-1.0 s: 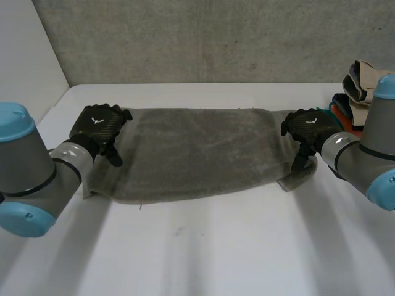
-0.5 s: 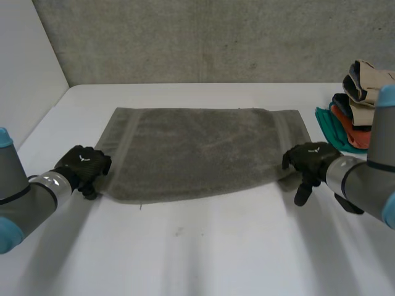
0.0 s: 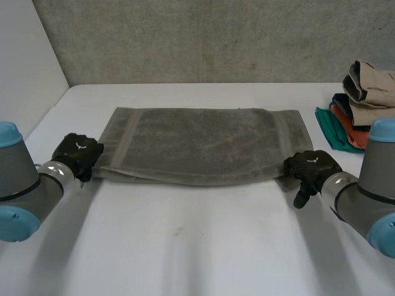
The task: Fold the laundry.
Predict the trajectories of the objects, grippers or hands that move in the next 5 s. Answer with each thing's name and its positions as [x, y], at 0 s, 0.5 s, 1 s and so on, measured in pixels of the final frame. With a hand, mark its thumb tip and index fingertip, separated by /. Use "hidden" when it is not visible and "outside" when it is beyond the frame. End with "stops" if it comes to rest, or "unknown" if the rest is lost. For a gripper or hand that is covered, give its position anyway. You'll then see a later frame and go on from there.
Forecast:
gray towel: [202, 147] [202, 145] [202, 144] [203, 143] [204, 143] [202, 142] [203, 146] [217, 165] [218, 167] [217, 164] [216, 163]
left black-gloved robot hand: [85, 179]/[94, 165] [82, 170]/[89, 158] [77, 159]/[84, 147] [75, 148]/[82, 136] [75, 147]/[82, 134] [75, 135]/[82, 124] [76, 130]/[81, 119] [78, 165]/[86, 154] [93, 156]/[98, 145] [92, 144]/[97, 133] [92, 138]/[96, 127]
right black-gloved robot hand: [297, 206]/[286, 174] [299, 184]/[289, 166] [306, 177]/[296, 160] [309, 184]/[299, 164] [316, 163]/[307, 151] [310, 165]/[301, 157] [306, 180]/[296, 173] [335, 185]/[324, 176] [323, 186]/[307, 152] [284, 205]/[272, 167] [273, 218]/[262, 178]

